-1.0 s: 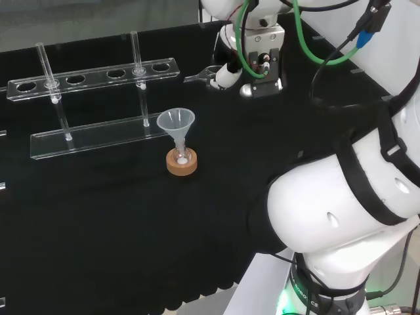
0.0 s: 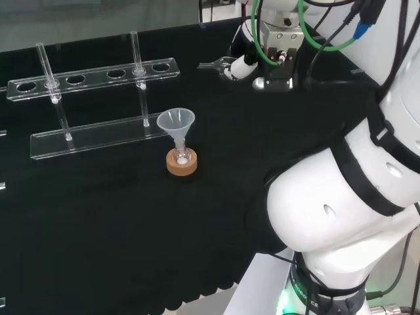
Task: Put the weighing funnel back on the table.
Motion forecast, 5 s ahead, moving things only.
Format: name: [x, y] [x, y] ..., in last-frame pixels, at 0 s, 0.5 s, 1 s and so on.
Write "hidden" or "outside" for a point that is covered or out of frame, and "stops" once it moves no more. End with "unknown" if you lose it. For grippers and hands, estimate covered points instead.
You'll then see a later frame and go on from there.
glass weighing funnel: [219, 65] [225, 69] [228, 69] [224, 78] [218, 91] [215, 100] [213, 107] [213, 110] [213, 111] stops
robot's hand: [232, 67] [238, 70] [244, 67] [236, 80] [229, 92] [227, 102] [225, 107] [222, 110] [224, 109] [225, 111] [226, 113]

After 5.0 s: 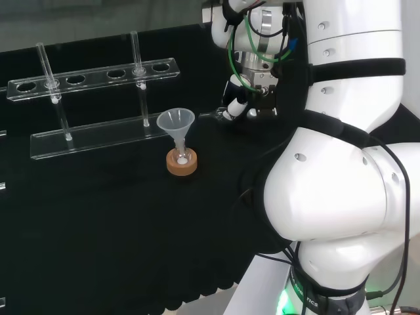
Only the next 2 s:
robot's hand: [226, 113] [225, 117] [218, 102] [211, 91] [215, 73]

